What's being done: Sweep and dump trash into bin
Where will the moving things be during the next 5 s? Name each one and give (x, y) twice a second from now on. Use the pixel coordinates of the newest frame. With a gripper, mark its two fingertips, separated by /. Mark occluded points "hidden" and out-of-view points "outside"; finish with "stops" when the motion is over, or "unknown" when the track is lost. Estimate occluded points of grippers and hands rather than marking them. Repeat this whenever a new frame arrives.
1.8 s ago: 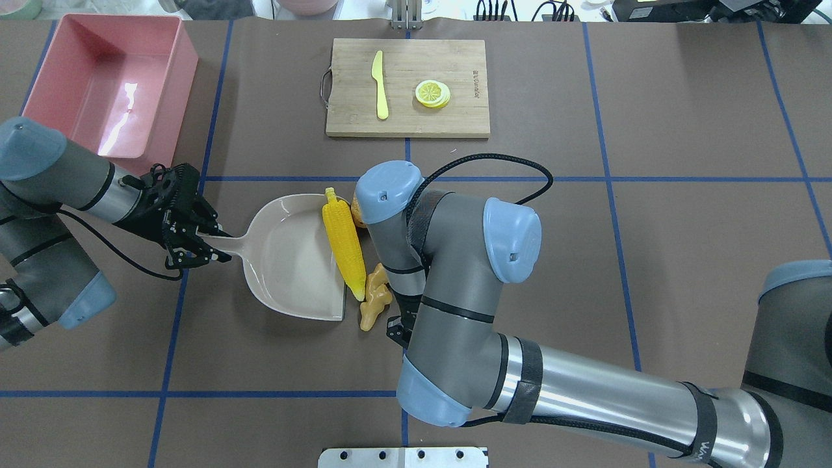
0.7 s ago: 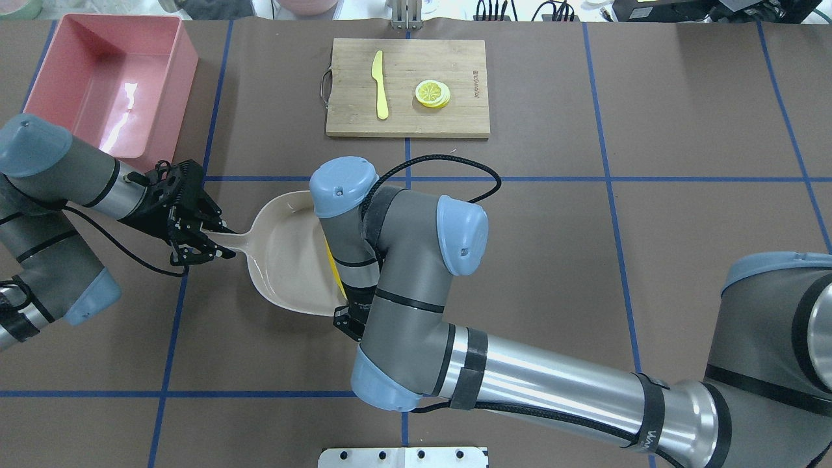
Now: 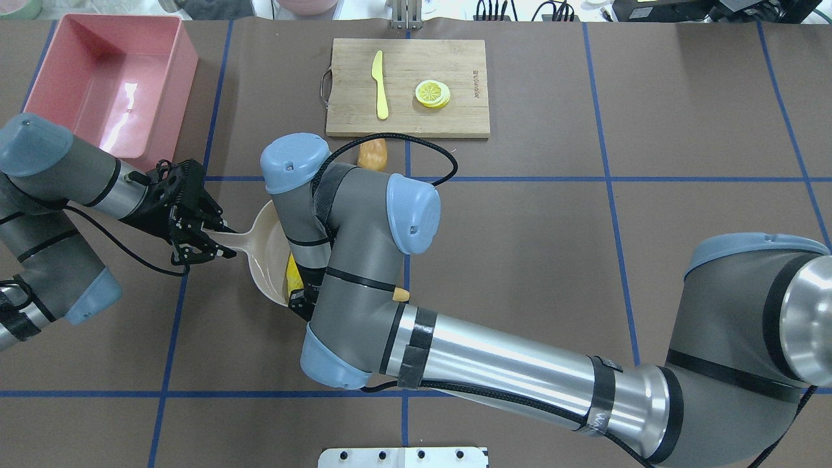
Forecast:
brown potato: (373, 159) (406, 141) (411, 138) (410, 138) (410, 138) (410, 138) (410, 138) hidden (410, 138) stops
beige hand brush with black bristles: hidden hidden hidden hidden hidden hidden hidden hidden (432, 306) (419, 318) (406, 331)
robot's right gripper: (338, 338)/(354, 337) (311, 333)/(328, 332) (288, 329)/(305, 329) (275, 318)/(292, 319) (285, 304)/(302, 305) (293, 302)/(310, 304) (300, 302)/(317, 304) (370, 328)/(388, 330) (426, 384)/(444, 387) (416, 399)/(433, 402) (393, 403)/(410, 406)

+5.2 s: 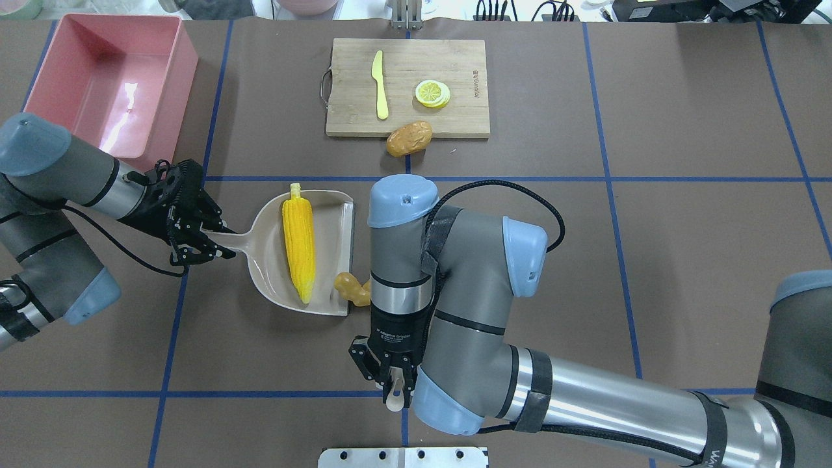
tan ginger root: (368, 290) (367, 289) (363, 283) hidden hidden (361, 276) (359, 256) stops
beige hand brush with black bristles: (402, 335) (389, 328) (374, 288) (362, 262) (344, 245) (314, 235) (315, 207) (335, 217) (364, 264) (394, 311) (425, 353)
robot's right gripper: (384, 404)/(402, 408) (376, 399)/(393, 403) (358, 350)/(373, 355) (338, 310)/(353, 316) (309, 303)/(324, 309) (284, 286)/(300, 292) (288, 263)/(303, 270) (314, 276)/(330, 283) (372, 310)/(388, 317) (382, 375)/(400, 380) (407, 416)/(426, 419)

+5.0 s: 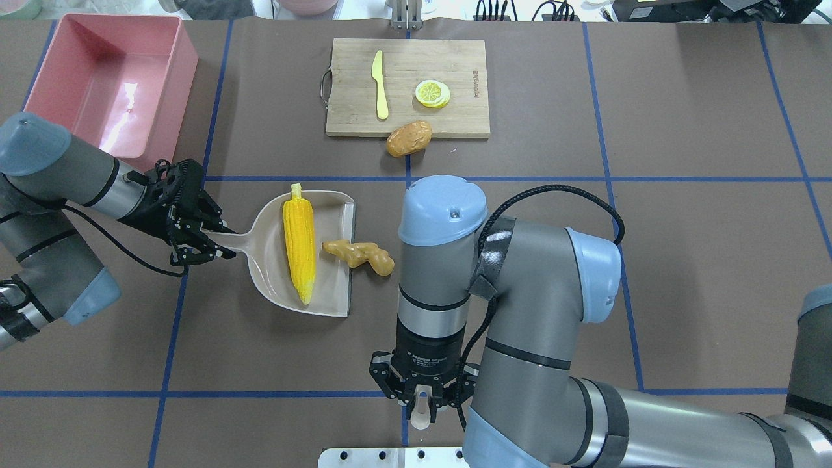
beige hand brush with black bristles: (426, 354) (453, 360) (459, 366) (447, 382) (429, 365) (416, 342) hidden hidden hidden hidden hidden
robot's right gripper: (408, 417)/(427, 419) (437, 422)/(456, 424) (443, 435)/(463, 436) (440, 461)/(459, 461) (418, 453)/(436, 452) (413, 420)/(430, 419) (394, 395)/(411, 394) (371, 381)/(388, 380) (343, 377)/(360, 377) (329, 364)/(345, 364) (322, 341)/(339, 342)

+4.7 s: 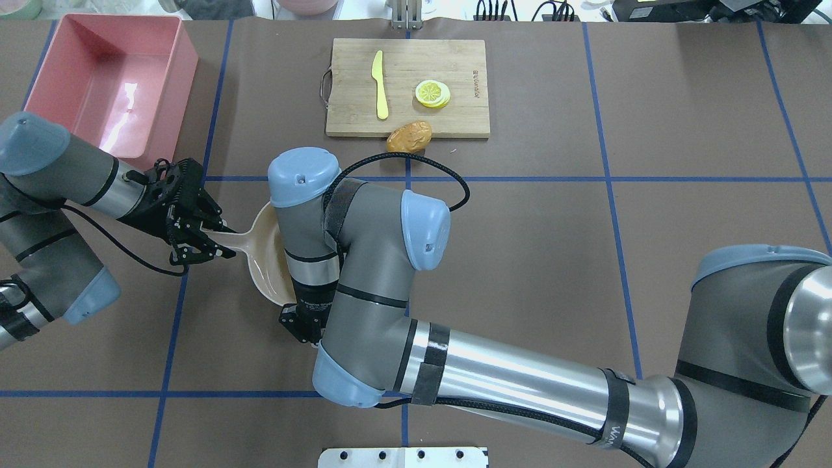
beige hand brush with black bristles: hidden hidden (403, 271) (435, 285) (464, 298) (473, 293) (483, 283) (487, 274) (488, 267) (487, 262) (486, 255)
robot's right gripper: (321, 353)/(338, 354) (338, 334)/(355, 336) (398, 346)/(416, 347) (428, 356)/(447, 356) (458, 365)/(476, 365) (469, 361)/(487, 360) (479, 351)/(497, 350) (488, 335)/(505, 334) (494, 327)/(510, 325) (496, 321)/(513, 317) (499, 310)/(514, 306)

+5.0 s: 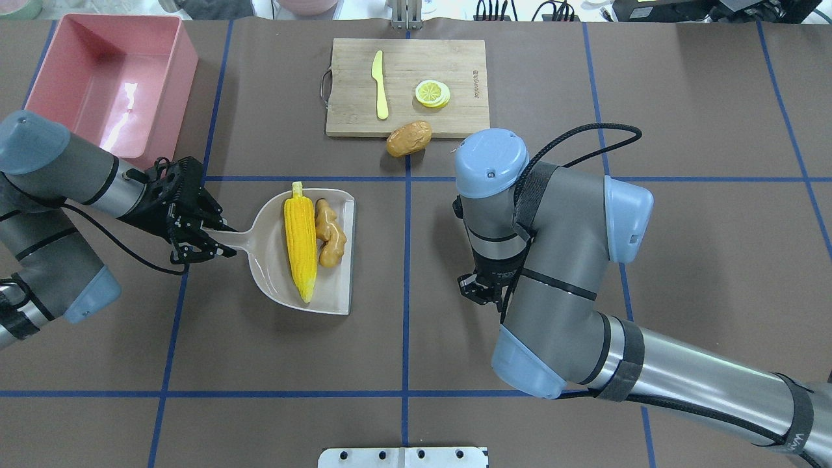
brown potato: (410, 138) (410, 138) (410, 138) (405, 139) (383, 154) (365, 173) stops
beige hand brush with black bristles: (486, 255) (478, 235) (469, 210) (458, 188) (434, 194) (417, 187) (417, 177) (417, 166) (410, 146) (397, 135) (380, 131)
robot's right gripper: (499, 310)/(514, 305) (494, 299)/(509, 294) (482, 246)/(496, 242) (472, 222)/(486, 217) (455, 243)/(467, 237) (437, 271)/(450, 264) (455, 271)/(468, 263) (458, 233)/(469, 225) (450, 209)/(461, 199) (445, 189)/(455, 180) (429, 192)/(439, 182)

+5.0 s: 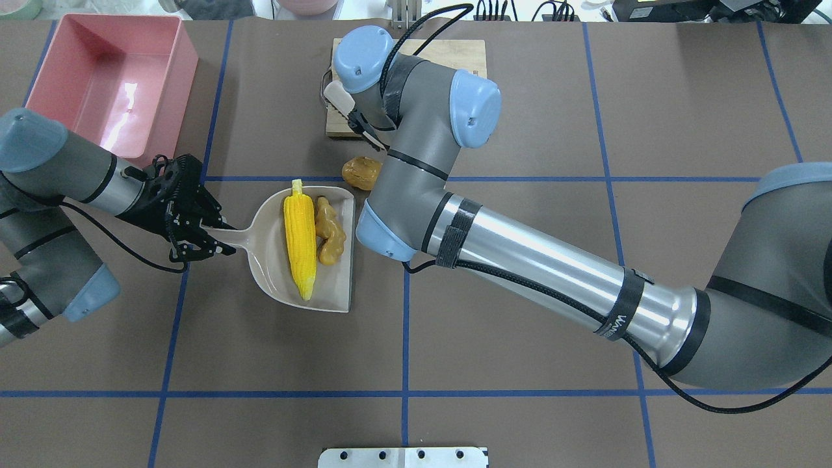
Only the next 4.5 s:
brown potato: (365, 173) (364, 180) (362, 187) (364, 202) (365, 210) (367, 209) (368, 208) (368, 208) (364, 209) hidden
beige hand brush with black bristles: (380, 131) (381, 152) (383, 172) (393, 191) (399, 206) (422, 207) (449, 216) (425, 258) (381, 274) (340, 286)
robot's right gripper: (429, 193)/(438, 182) (431, 209)/(440, 198) (436, 230)/(443, 218) (455, 242)/(461, 230) (462, 262)/(469, 249) (490, 279)/(500, 269) (467, 310)/(482, 307) (434, 335)/(449, 332) (388, 342)/(403, 341) (346, 352)/(362, 351)

